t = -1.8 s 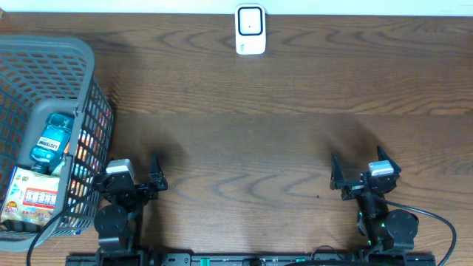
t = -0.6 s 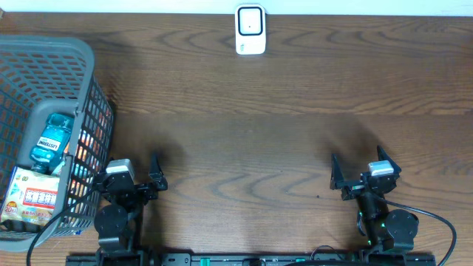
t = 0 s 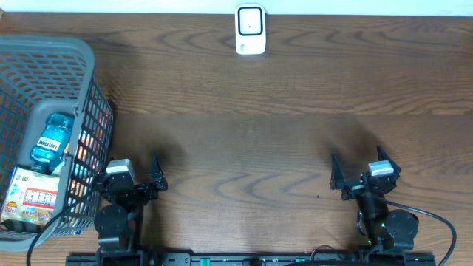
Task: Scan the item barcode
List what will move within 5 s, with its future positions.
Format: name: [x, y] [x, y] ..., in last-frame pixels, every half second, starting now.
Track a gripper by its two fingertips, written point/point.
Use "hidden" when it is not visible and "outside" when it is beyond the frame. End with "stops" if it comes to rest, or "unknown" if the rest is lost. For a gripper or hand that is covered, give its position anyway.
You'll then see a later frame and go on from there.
yellow snack bag: [33, 198] [33, 198] [33, 198] [33, 198] [33, 198] hidden [33, 198] [33, 198] [33, 198] [31, 199] [72, 127]
robot's left gripper: [114, 158]/[154, 153] [110, 159]/[150, 153] [103, 160]/[145, 153] [128, 152]/[168, 154] [104, 83]/[150, 81] [27, 85]/[76, 56] outside [19, 187]/[34, 149] [44, 209]/[62, 176] [56, 201]/[57, 199] outside

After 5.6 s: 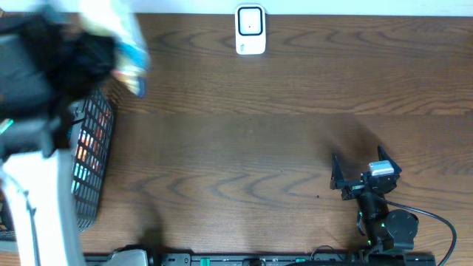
yellow snack bag: [120, 41] [212, 137] stops
light teal packet: hidden [53, 185] [53, 185] [53, 185] hidden hidden hidden hidden hidden hidden [125, 63]
robot's left gripper: [125, 46]/[126, 45] [207, 94]/[208, 94] [186, 85]/[219, 87] [3, 95]/[33, 49] [42, 168]/[49, 128] [77, 191]/[67, 159] [80, 206]/[62, 179] [88, 205]/[66, 180] [76, 193]/[75, 191] outside [181, 49]/[183, 48]

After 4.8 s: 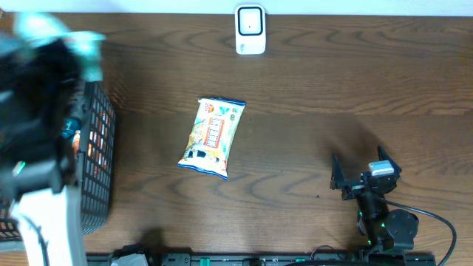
light teal packet: [63, 43] [219, 92] [250, 119] [250, 127] stops
small orange packet: [82, 145] [82, 145] [82, 145] [82, 145] [82, 145] [82, 145] hidden hidden hidden [47, 87] [191, 80]
robot's left gripper: [81, 42]/[82, 40] [246, 88]/[249, 88] [240, 126]/[265, 128] [112, 35]/[160, 24] [22, 128]/[43, 97] [60, 152]/[73, 123] [68, 157]/[77, 131] [78, 157]/[83, 142] [70, 147]/[71, 145] [14, 79]/[14, 77] [196, 61]/[197, 60]

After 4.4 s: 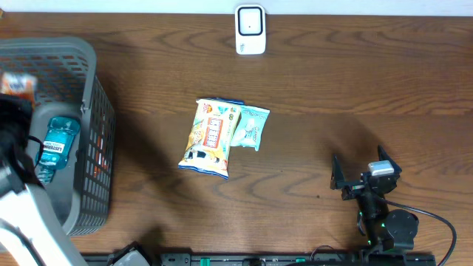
small orange packet: [18, 89] [163, 82] [264, 97] [288, 131] [289, 137] stops
blue Listerine bottle: [56, 146] [56, 146] [56, 146] [56, 146] [56, 146] [56, 146] [56, 146] [56, 146] [54, 145] [58, 142] [61, 133]
robot's left gripper: [12, 98]/[12, 95] [161, 54]/[162, 54] [273, 100]/[275, 100] [282, 129]/[285, 129] [244, 100]/[274, 99] [55, 75]/[80, 42] outside/[31, 96] [32, 139]/[68, 130] [37, 149]/[70, 139] [54, 151]/[81, 141] [58, 139]/[71, 133]

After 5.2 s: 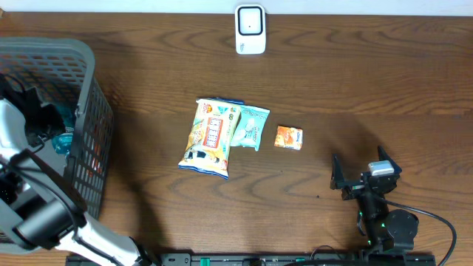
blue Listerine bottle: [61, 132] [60, 134] [61, 136] [60, 136] [60, 136] [59, 137] [51, 136] [54, 143] stops
robot's left gripper: [50, 134]/[62, 128] [18, 127]/[56, 109] [49, 148]/[78, 128] [54, 153]/[82, 133] [57, 156]/[82, 137] [62, 159]/[80, 145] [50, 153]/[69, 140] [15, 129]/[33, 115] [23, 154]/[51, 127] [46, 173]/[76, 152] [57, 178]/[84, 163]

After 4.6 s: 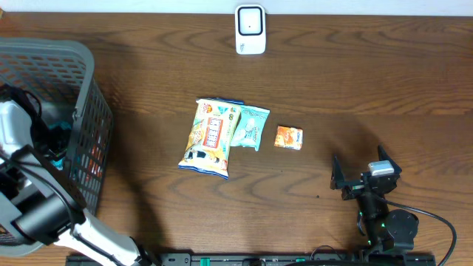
blue Listerine bottle: [58, 146] [56, 144] [54, 142] [53, 141] [52, 144] [51, 148] [53, 159] [55, 166] [55, 166] [53, 166] [52, 164]
robot's left gripper: [49, 174]/[78, 155] [60, 178]/[82, 166] [67, 179]/[80, 172] [69, 175]/[78, 169] [35, 143]/[45, 137] [31, 132]/[39, 125] [19, 137]/[48, 117] [30, 153]/[63, 134] [31, 168]/[73, 164] [37, 163]/[75, 167] [33, 152]/[71, 144]

